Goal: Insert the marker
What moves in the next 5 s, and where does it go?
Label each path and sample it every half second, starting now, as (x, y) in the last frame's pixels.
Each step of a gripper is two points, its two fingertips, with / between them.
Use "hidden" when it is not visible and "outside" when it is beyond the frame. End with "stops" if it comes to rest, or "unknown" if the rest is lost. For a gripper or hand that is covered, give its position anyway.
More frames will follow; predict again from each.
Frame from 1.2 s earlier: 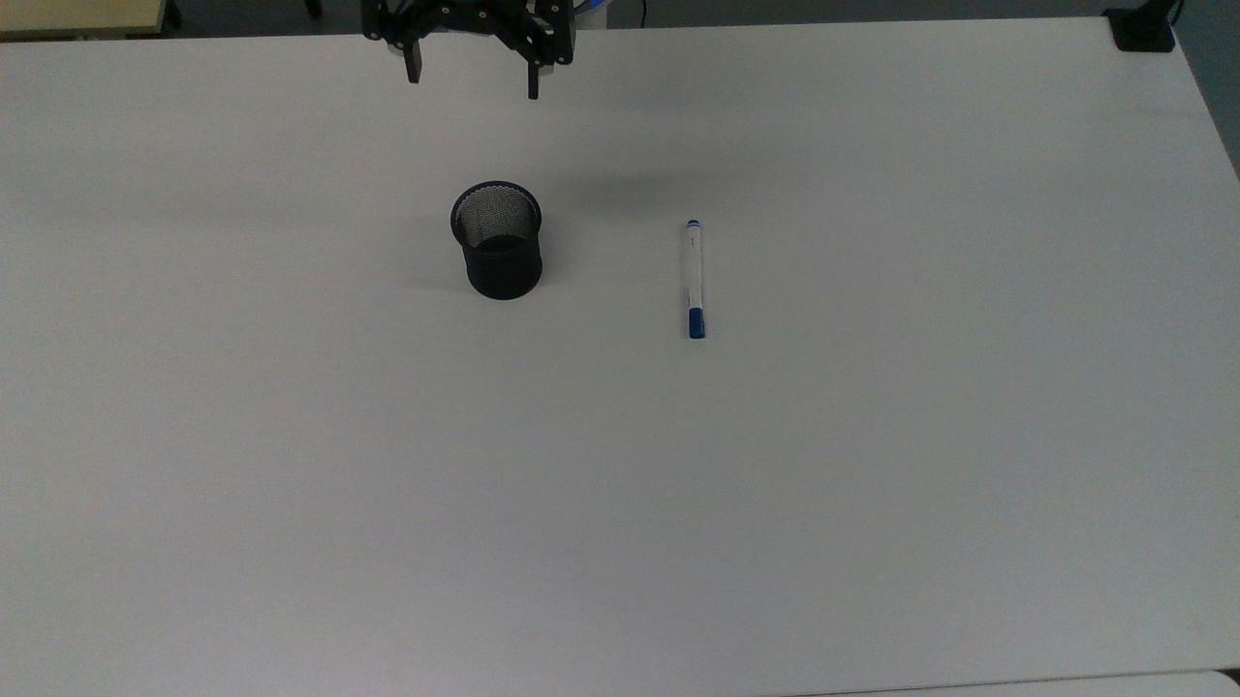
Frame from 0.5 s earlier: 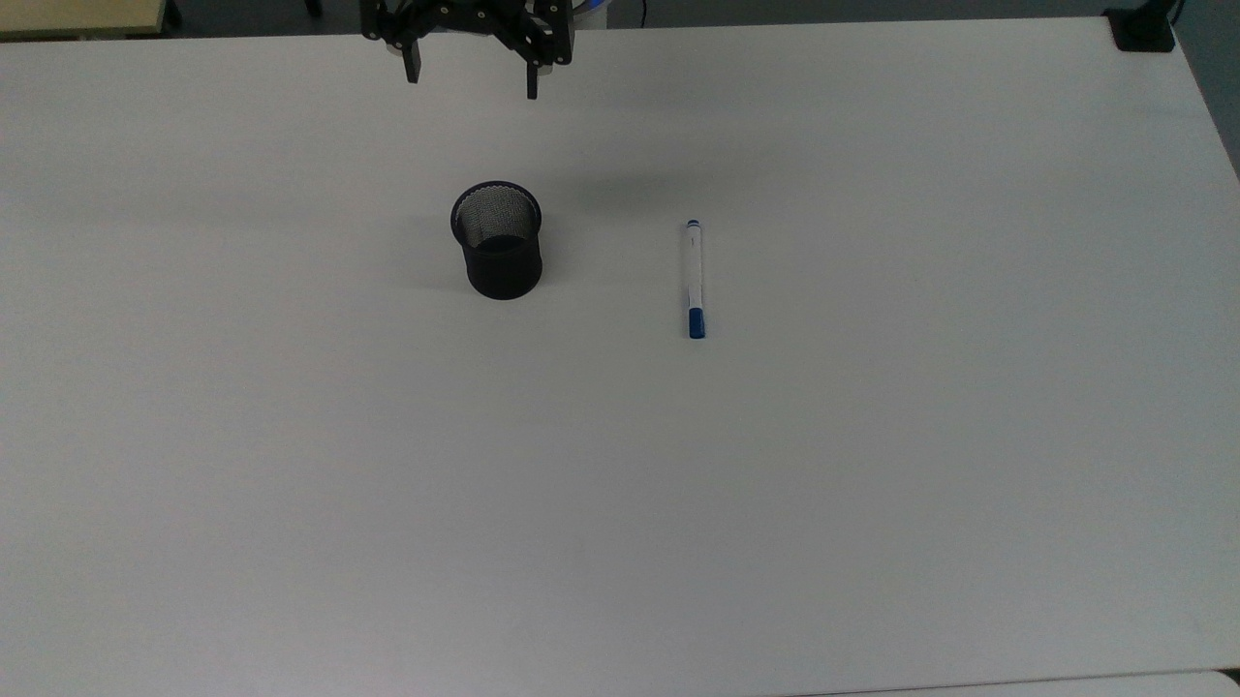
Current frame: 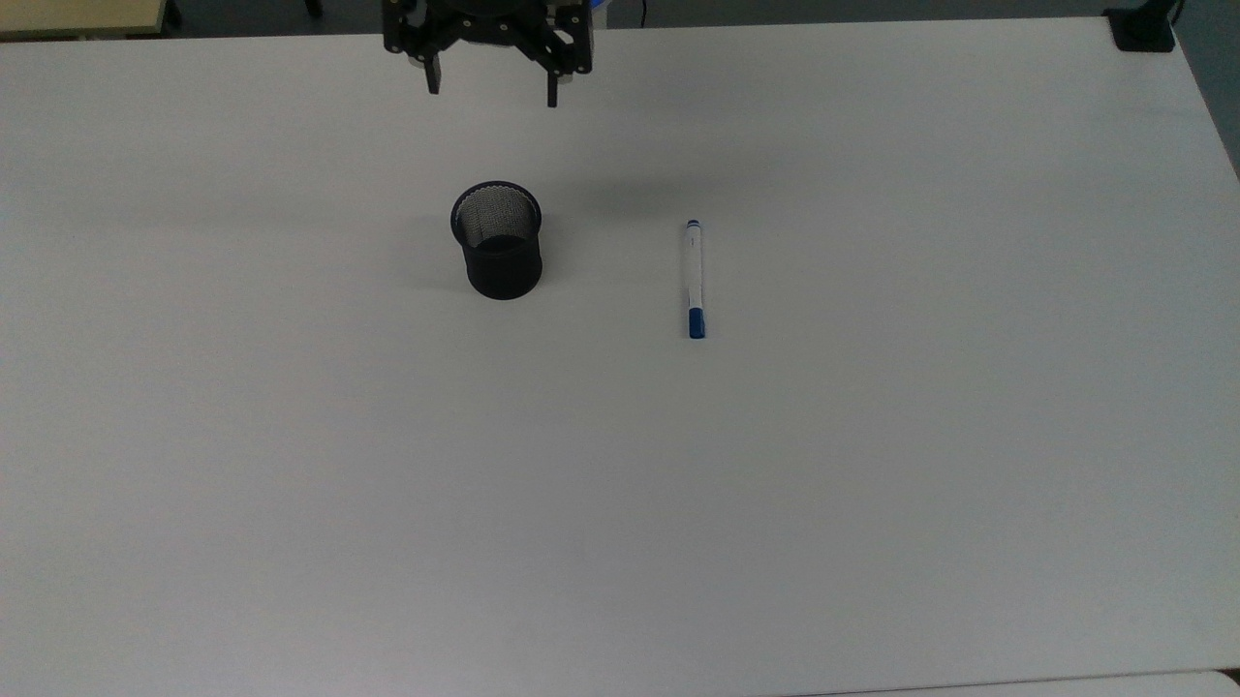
white marker with blue cap: (696, 279) (696, 279) (696, 279) (696, 279) (696, 279) (704, 283) (684, 267) (558, 210) (489, 212) (481, 232) (492, 239)
gripper: (443, 89)/(548, 100) (591, 182)/(686, 177) (655, 269)/(736, 269) (665, 302)/(724, 305) (678, 304)/(723, 306) (698, 311)/(712, 312) (708, 312)/(724, 313) (543, 235)/(561, 238) (466, 234)/(483, 238) (468, 250)/(488, 254) (474, 245)/(538, 255)

